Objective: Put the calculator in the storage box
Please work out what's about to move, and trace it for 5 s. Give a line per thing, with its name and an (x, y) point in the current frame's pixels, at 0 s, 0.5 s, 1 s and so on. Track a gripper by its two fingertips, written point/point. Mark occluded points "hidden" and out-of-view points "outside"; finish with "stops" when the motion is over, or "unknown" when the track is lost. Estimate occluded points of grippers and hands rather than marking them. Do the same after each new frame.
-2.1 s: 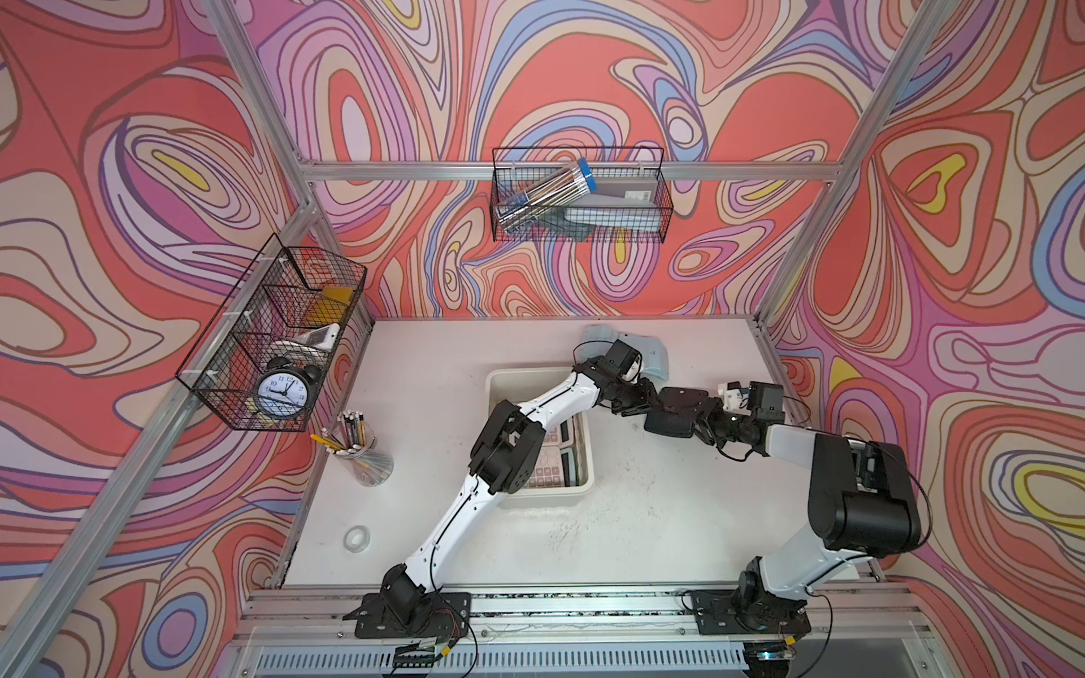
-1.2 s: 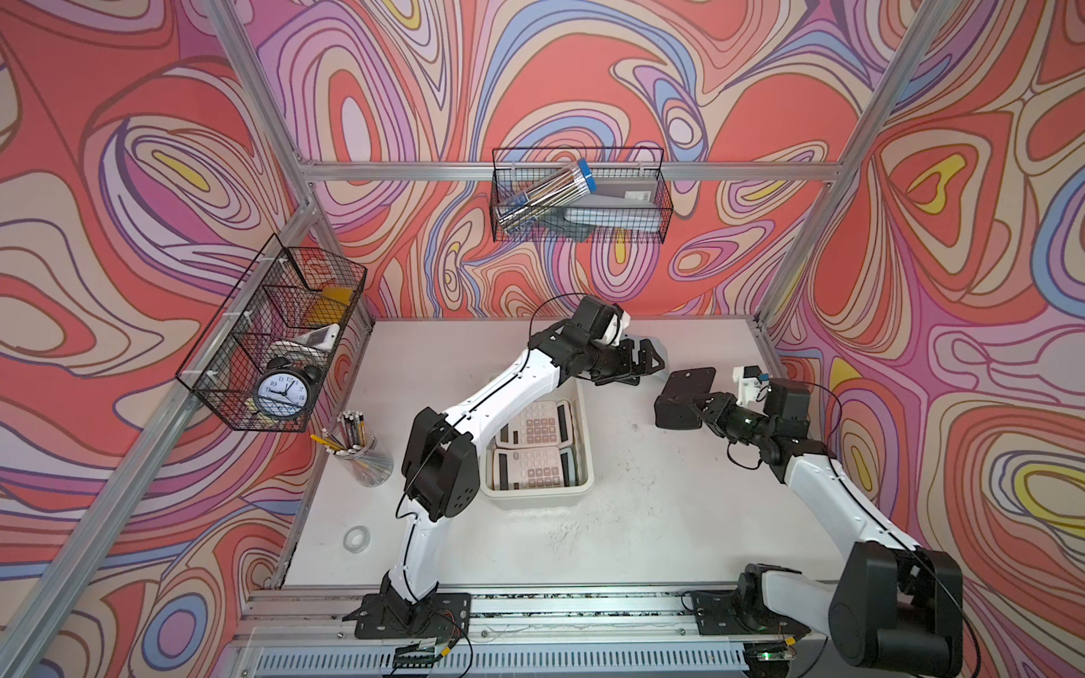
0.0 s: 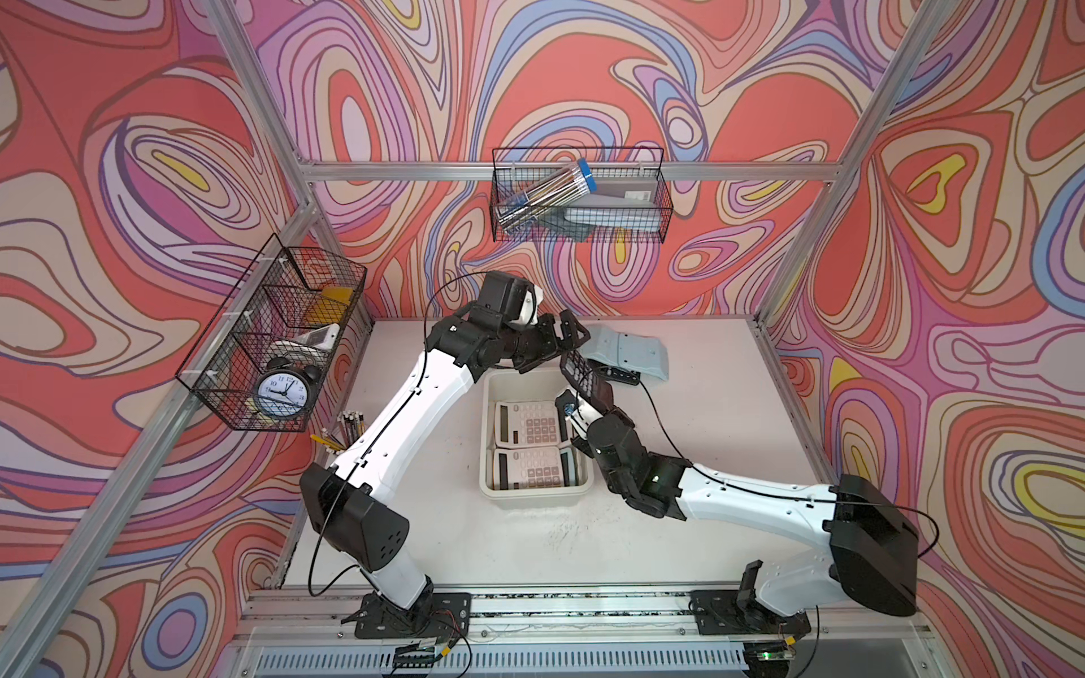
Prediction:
black calculator: (583, 373) (578, 361) (578, 361) (537, 354) (527, 347) (544, 339) (545, 344) (546, 351) (549, 368) (536, 394) (535, 411)
left gripper: (578, 353)/(588, 334) (561, 359)/(566, 346) (561, 359)/(565, 346) (517, 361)/(517, 347) (509, 364)/(502, 353) (520, 363)/(514, 353) (522, 368)/(515, 357) (518, 376)/(511, 363) (503, 390)/(499, 367) (493, 408)/(486, 381) (496, 416)/(486, 389)
right gripper: (593, 386)/(583, 395) (592, 381)/(580, 390) (593, 383)/(581, 392) (615, 386)/(576, 400) (578, 386)/(585, 412) (581, 361)/(588, 376) (578, 354)/(581, 367) (575, 355)/(576, 365) (575, 366)/(576, 377) (560, 384)/(560, 396) (557, 398)/(557, 410)

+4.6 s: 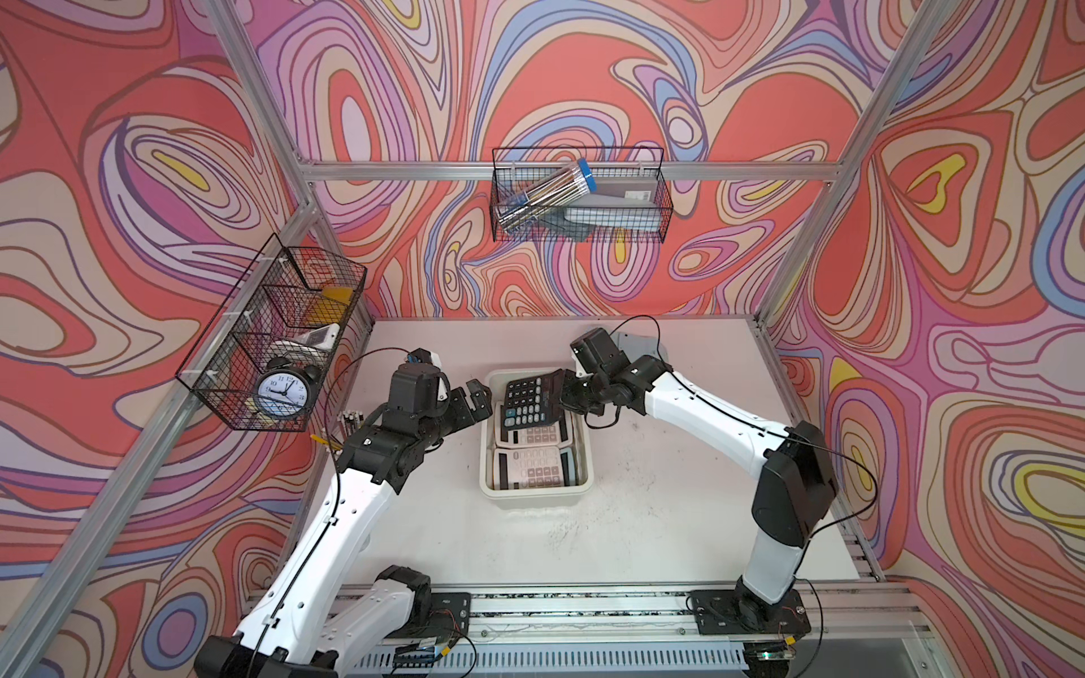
light blue calculator: (605, 346) (605, 346) (605, 346) (605, 346) (605, 346) (605, 346) (605, 346) (605, 346) (605, 348) (606, 365) (619, 402)
black calculator: hidden hidden hidden hidden hidden (614, 364) (614, 364) (614, 364) (613, 366) (612, 377) (626, 412)
light blue calculator: (641, 356) (641, 356) (641, 356) (641, 356) (641, 356) (641, 356) (641, 356) (641, 356) (646, 360) (662, 380) (681, 405)
left gripper: (492, 412)/(483, 385) (497, 417)/(487, 390) (498, 416)/(488, 390) (500, 414)/(490, 388) (503, 397)/(493, 370) (508, 379)/(497, 353) (505, 387)/(493, 361) (497, 401)/(485, 374) stops
right gripper: (556, 388)/(556, 400) (558, 400)/(558, 412) (555, 399)/(555, 410) (557, 396)/(560, 412) (575, 374)/(576, 392) (603, 347)/(604, 365) (635, 321)/(640, 338) (625, 312)/(631, 328) (607, 321)/(616, 336) (596, 343)/(605, 356) (602, 375)/(608, 389)

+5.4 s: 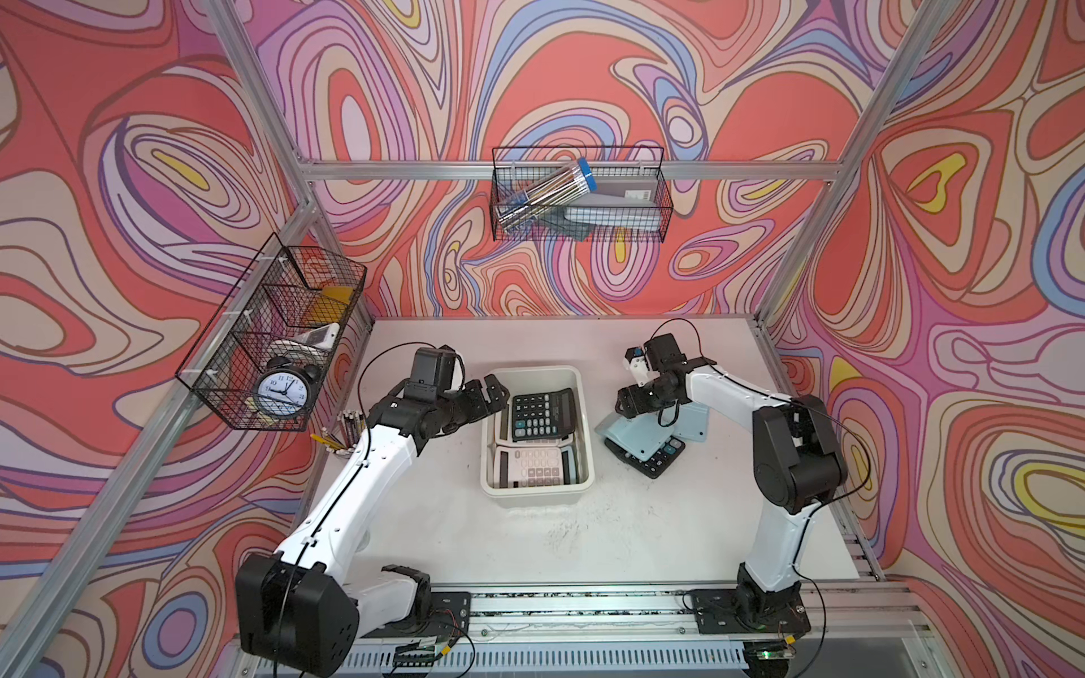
light blue calculator: (637, 434) (644, 437) (644, 437) (645, 440) (645, 441) (642, 440) (641, 439) (643, 436) (647, 430) (651, 412) (660, 396)
left gripper: (509, 403)/(495, 376) (551, 383)/(546, 356) (621, 383)/(621, 358) (638, 403)/(640, 378) (640, 416)/(644, 395) (633, 421)/(638, 404) (632, 422)/(637, 405) (635, 413)/(638, 395) (641, 397)/(640, 375) (623, 397)/(626, 372) (641, 429)/(650, 406)
right gripper: (617, 400)/(622, 415) (646, 383)/(651, 398) (671, 400)/(680, 417) (670, 415)/(682, 433) (666, 422)/(681, 441) (663, 419)/(677, 440) (662, 419)/(674, 438) (662, 417)/(673, 432) (663, 410)/(672, 422) (669, 392)/(676, 404) (674, 379)/(681, 391)

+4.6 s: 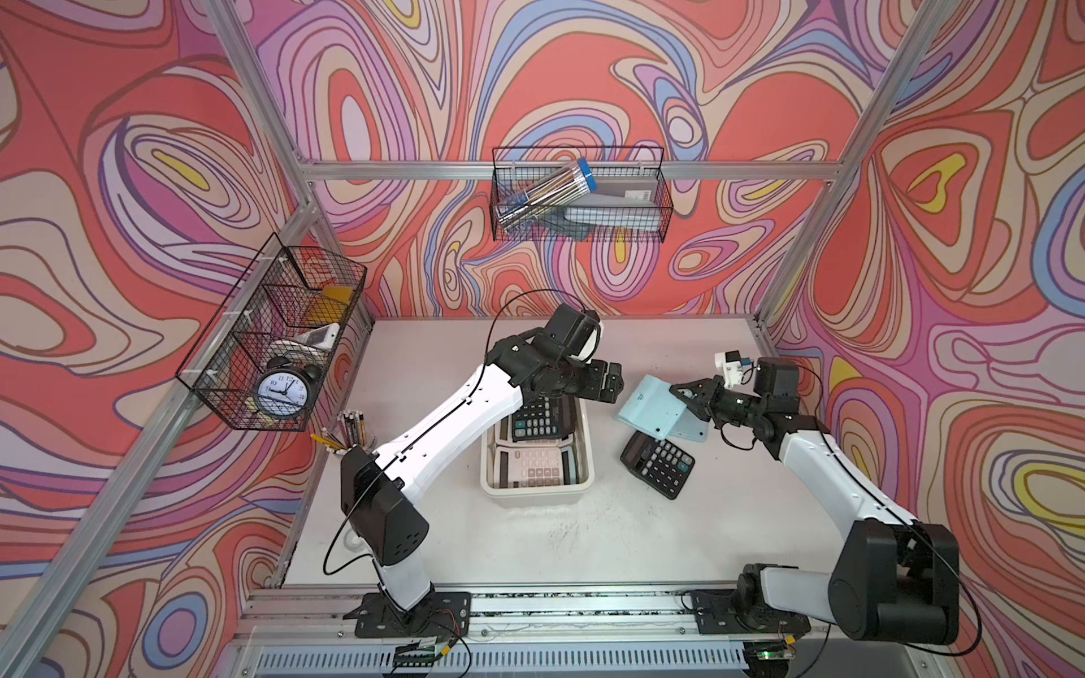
light blue calculator: (653, 407) (663, 392) (667, 389) (648, 403) (619, 409) (582, 410) (546, 410) (546, 449) (542, 458) (539, 459) (531, 463)
left gripper: (617, 398)/(621, 373) (649, 441)/(661, 419) (673, 437)/(682, 421) (666, 425)/(672, 411) (632, 422)/(635, 408) (579, 423)/(581, 409) (527, 425)/(527, 410) (524, 459)/(524, 446) (527, 468)/(531, 454) (526, 466)/(534, 447) (539, 441)/(543, 420)
right gripper: (671, 386)/(678, 398) (675, 376)/(681, 388) (681, 375)/(688, 389) (669, 381)/(680, 396) (668, 379)/(681, 396) (675, 372)/(688, 392) (681, 364)/(695, 388) (676, 370)/(692, 392) (671, 376)/(688, 397) (670, 378)/(687, 399) (674, 388)/(690, 408)

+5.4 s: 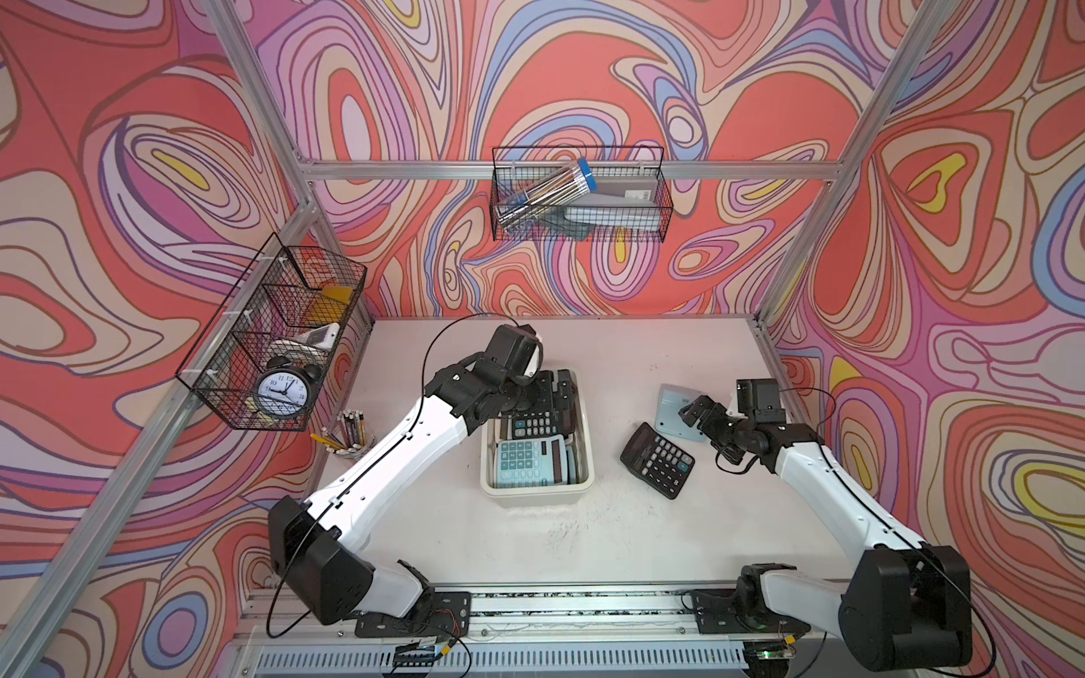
black calculator: (658, 463) (658, 463) (658, 463) (656, 461) (655, 457) (657, 454) (661, 428) (631, 406) (593, 387) (552, 404) (536, 408)
left gripper: (568, 402)/(568, 376) (637, 383)/(641, 358) (646, 415)/(649, 393) (639, 434)/(649, 417) (637, 432)/(647, 417) (643, 427)/(651, 414) (643, 404)/(650, 393) (608, 387)/(615, 374) (564, 375)/(571, 361) (524, 391)/(531, 376) (511, 395)/(517, 380)
right gripper: (681, 410)/(695, 429) (685, 441)/(700, 459) (688, 449)/(700, 470) (681, 453)/(692, 473) (680, 447)/(688, 468) (680, 446)/(688, 466) (689, 427)/(698, 449) stops

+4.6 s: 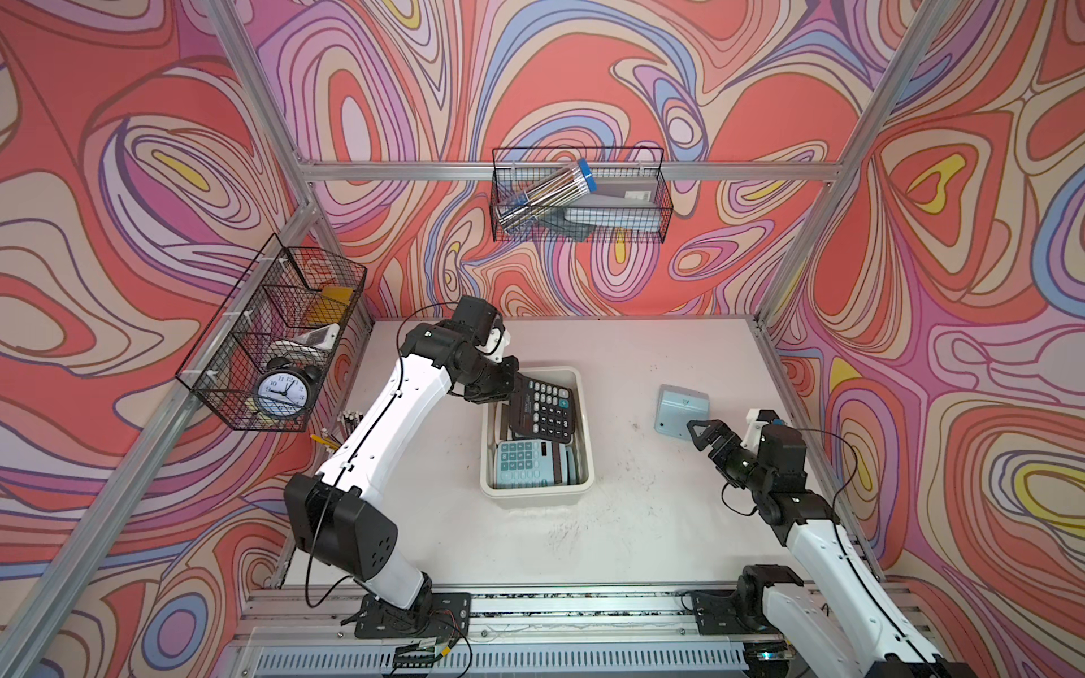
left gripper: (514, 395)/(520, 380) (509, 395)/(516, 381) (507, 395)/(514, 381) (508, 391)/(514, 375) (510, 384)/(515, 365) (549, 375)/(553, 353) (614, 363)/(616, 340) (663, 383)/(661, 361) (659, 405)/(665, 392) stops
right gripper: (688, 424)/(699, 447) (684, 424)/(695, 446) (681, 423)/(693, 446) (681, 421)/(693, 444) (680, 418)/(692, 442) (691, 405)/(700, 428) (708, 385)/(713, 406) (714, 393)/(726, 412) (700, 405)/(714, 431) (692, 409)/(703, 431) (688, 414)/(698, 432)

